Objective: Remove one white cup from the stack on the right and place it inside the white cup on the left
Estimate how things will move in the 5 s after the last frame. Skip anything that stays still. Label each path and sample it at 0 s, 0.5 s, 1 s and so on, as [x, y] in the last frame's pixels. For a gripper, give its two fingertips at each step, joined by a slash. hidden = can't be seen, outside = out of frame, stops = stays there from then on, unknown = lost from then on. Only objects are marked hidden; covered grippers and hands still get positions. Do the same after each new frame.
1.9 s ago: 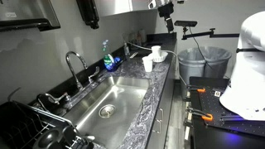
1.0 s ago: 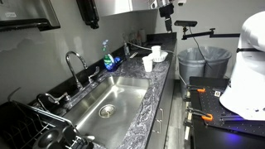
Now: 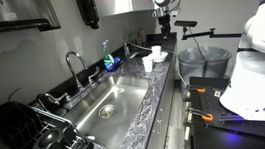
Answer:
gripper: [169, 37]/[167, 41] [168, 39]/[165, 42] [164, 41]/[161, 44] [161, 42]/[158, 46] [159, 43]/[156, 46] [157, 45]/[154, 48] [156, 47]/[154, 49] [155, 47]/[153, 49] stops

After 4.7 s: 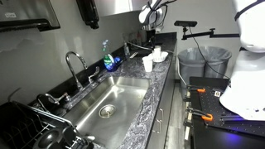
white foam cup: [156, 52] [156, 52] [156, 52] [156, 52] [156, 52] [156, 51] [156, 51] [158, 51] [160, 50] [160, 49] [160, 47]
gripper: [154, 49]/[153, 50] [154, 49]/[154, 50] [155, 49]/[154, 50] [155, 48]/[154, 49] [154, 48]/[154, 48] [154, 47]/[153, 47] [155, 50]/[155, 50] [156, 50]/[155, 50] [157, 47]/[157, 47] [158, 47]/[158, 47] [158, 44]/[158, 44]

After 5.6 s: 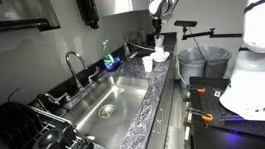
white foam cup: [159, 41] [159, 38] [155, 37] [152, 39] [150, 41] [149, 42] [149, 43] [147, 44] [146, 47] [147, 50] [148, 53]
gripper: [158, 38]/[157, 38] [158, 34]/[158, 34] [155, 32]/[154, 32] [151, 33]/[151, 33] [150, 35]/[150, 35] [149, 37]/[149, 37] [149, 37]/[149, 37] [147, 39]/[147, 39] [146, 43]/[146, 43] [147, 45]/[147, 45] [147, 48]/[147, 49]

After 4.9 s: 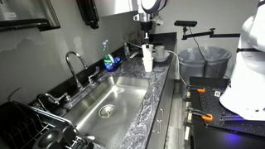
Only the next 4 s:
white foam cup: [147, 53] [148, 55] [149, 56] [148, 59] [148, 61] [148, 63] stops
gripper: [147, 48]/[147, 48] [148, 50]/[148, 50] [148, 51]/[148, 51] [148, 54]/[148, 54] [147, 57]/[147, 57] [147, 59]/[147, 59] [147, 60]/[147, 60] [147, 59]/[147, 61] [146, 53]/[146, 58]

